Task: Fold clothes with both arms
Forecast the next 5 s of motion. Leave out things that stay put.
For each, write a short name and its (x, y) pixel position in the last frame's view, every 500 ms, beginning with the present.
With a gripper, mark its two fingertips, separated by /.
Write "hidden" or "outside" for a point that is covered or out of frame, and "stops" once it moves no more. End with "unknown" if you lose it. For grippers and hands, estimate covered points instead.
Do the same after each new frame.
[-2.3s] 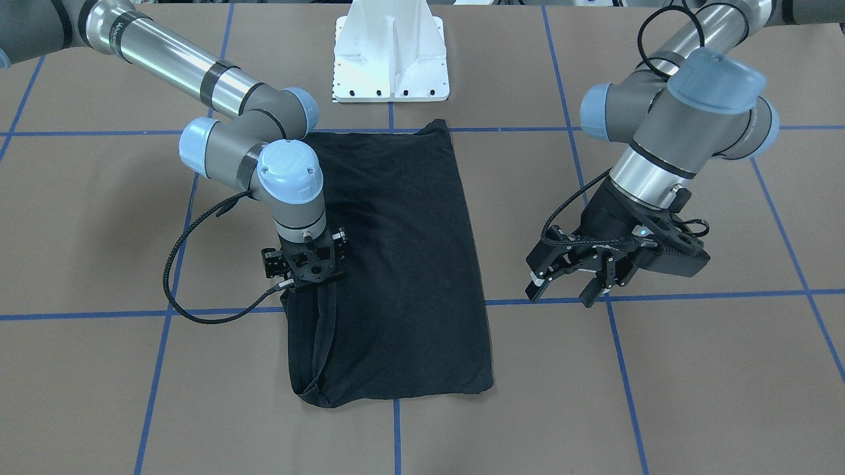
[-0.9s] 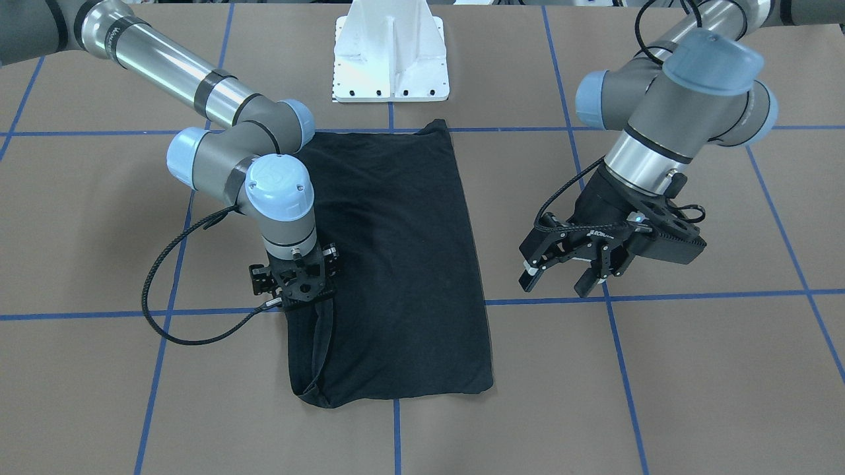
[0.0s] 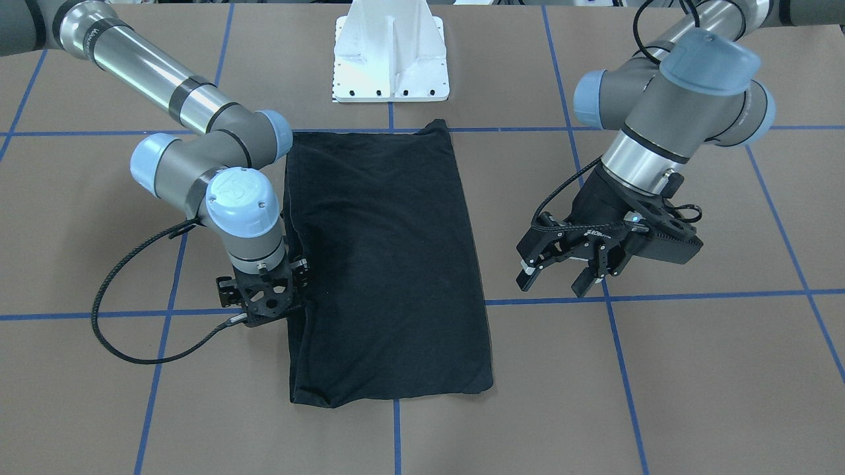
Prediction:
robot's right gripper: (285, 293)/(236, 308) (258, 296)/(206, 312) (294, 298)/(240, 317) (311, 302)/(260, 320) (314, 303)/(265, 321) (314, 305)/(265, 323) (310, 307)/(261, 325) (297, 315)/(248, 332) (295, 317)/(245, 334) (312, 272)/(261, 287) (319, 244)/(271, 256)

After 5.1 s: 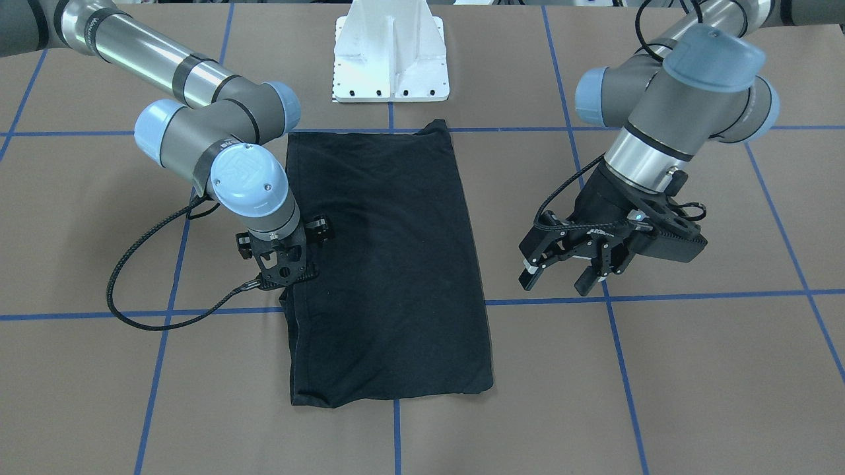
robot's left gripper: (577, 293)/(525, 287) (576, 293)/(524, 287) (575, 293)/(524, 287) (575, 292)/(524, 286) (574, 265)/(525, 256) (551, 201)/(511, 191) (504, 157)/(472, 148) (476, 132)/(446, 129) (462, 126)/(432, 124) (444, 127)/(417, 126) (441, 134)/(414, 134)
robot's right gripper: (317, 243)/(270, 255) (304, 244)/(257, 254) (299, 246)/(253, 255) (297, 247)/(250, 256) (308, 227)/(258, 236) (298, 172)/(249, 182) (296, 152)/(250, 169) (284, 150)/(243, 168) stops

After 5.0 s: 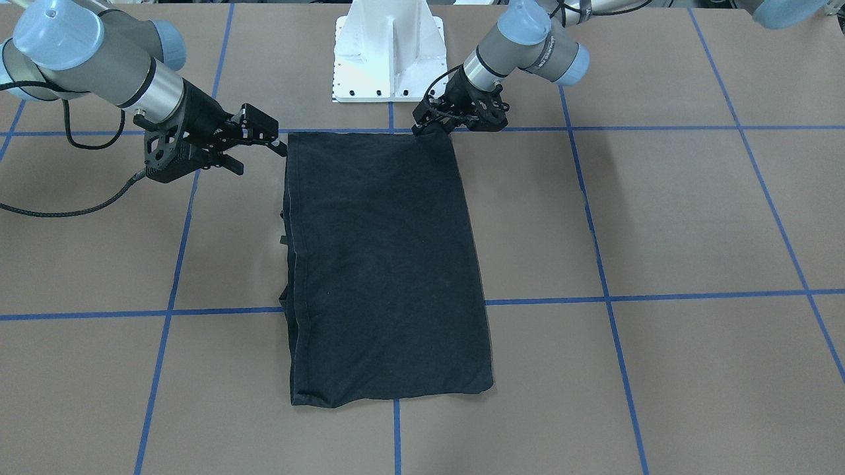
robot's left gripper: (441, 134)/(414, 134) (450, 135)/(423, 135) (451, 133)/(424, 134) (446, 133)/(423, 133) (429, 133)/(426, 133) (426, 121)/(425, 121) (429, 118)/(428, 118) stops
robot's right gripper: (285, 153)/(245, 171) (285, 154)/(245, 171) (284, 154)/(244, 172) (284, 155)/(244, 172) (282, 155)/(242, 172) (288, 159)/(249, 171) (313, 152)/(276, 157) (322, 146)/(286, 147) (321, 142)/(284, 139) (332, 140)/(294, 135) (330, 147)/(292, 141)

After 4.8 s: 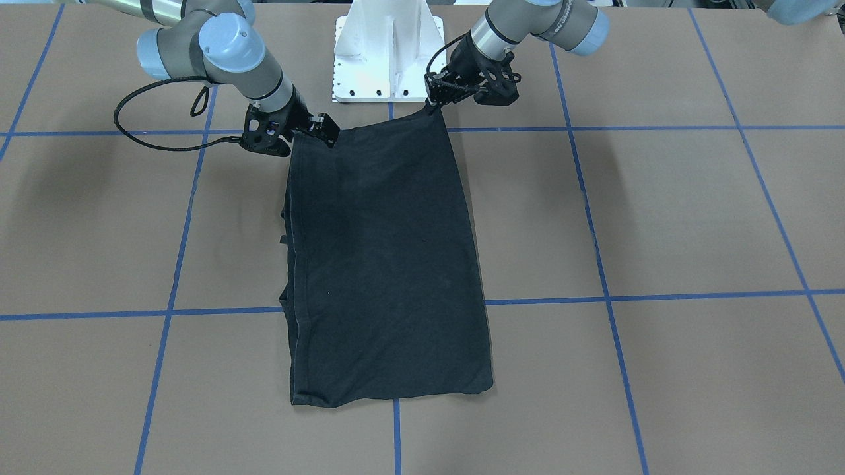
robot's left gripper: (428, 113)/(427, 113) (428, 113)/(427, 113) (427, 112)/(426, 112) (427, 112)/(426, 112) (427, 111)/(426, 111) (427, 111)/(425, 111) (426, 111)/(425, 111) (426, 110)/(425, 110) (426, 109)/(425, 109) (426, 107)/(425, 107) (443, 94)/(442, 94)
robot's right gripper: (331, 144)/(293, 139) (329, 149)/(292, 143) (331, 145)/(294, 139) (329, 146)/(292, 140) (329, 146)/(292, 139) (328, 146)/(291, 140) (326, 146)/(292, 140) (322, 148)/(299, 143) (314, 148)/(308, 147) (315, 146)/(314, 146) (320, 123)/(318, 123)

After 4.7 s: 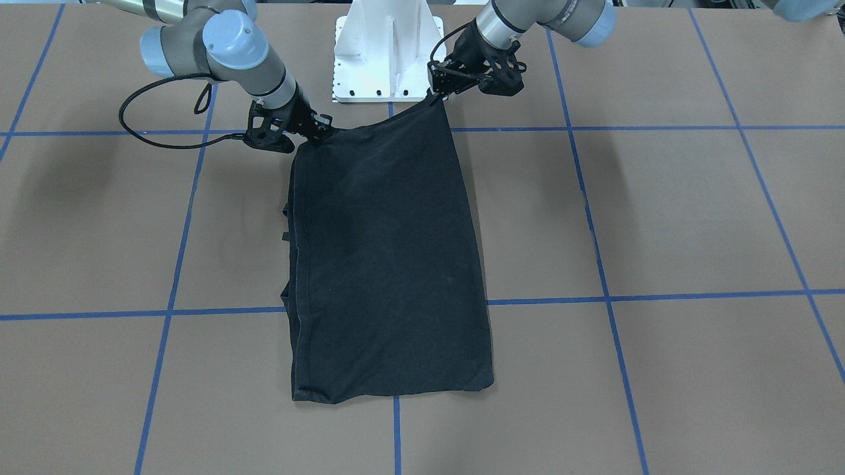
black garment: (385, 263) (388, 243) (390, 224) (391, 229) (392, 242) (392, 255) (391, 267) (391, 278) (391, 284) stops
robot's left gripper: (429, 104)/(428, 104) (445, 91)/(444, 91) (446, 82)/(445, 82) (445, 73)/(444, 73) (441, 127)/(440, 126) (469, 206)/(467, 206) (472, 257)/(471, 257) (479, 289)/(478, 290) (489, 304)/(488, 304) (478, 312)/(476, 313) (520, 325)/(491, 340)
robot's right gripper: (317, 142)/(316, 142) (321, 111)/(319, 111) (322, 88)/(320, 87) (313, 100)/(312, 99) (310, 132)/(309, 132) (308, 184)/(307, 183) (318, 249)/(317, 248) (312, 289)/(310, 289) (305, 319)/(303, 318) (309, 323)/(304, 321) (313, 335)/(282, 323)

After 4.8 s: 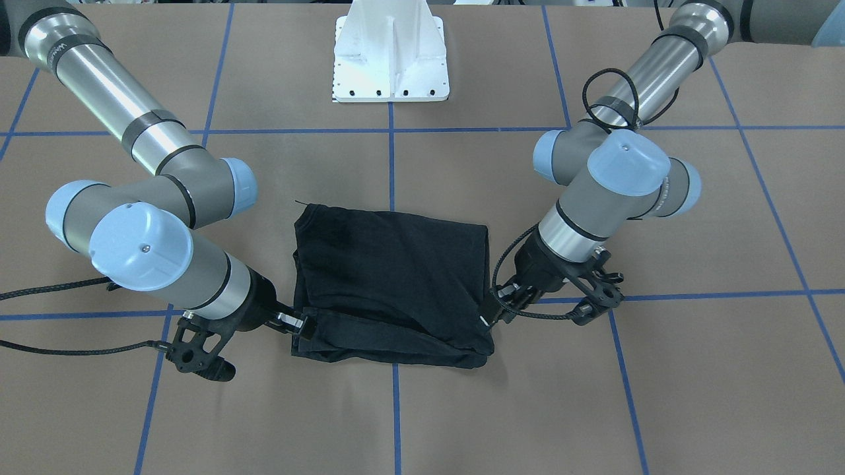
robot's left gripper: (498, 320)/(479, 329) (545, 331)/(511, 352) (565, 332)/(533, 353) (626, 327)/(587, 339) (756, 307)/(708, 308) outside/(813, 262) outside outside outside outside outside
robot's right gripper: (312, 331)/(289, 322) (343, 321)/(297, 307) (367, 304)/(317, 308) (307, 316)/(251, 325) (187, 299)/(124, 309) (69, 287)/(3, 295) outside outside outside outside outside

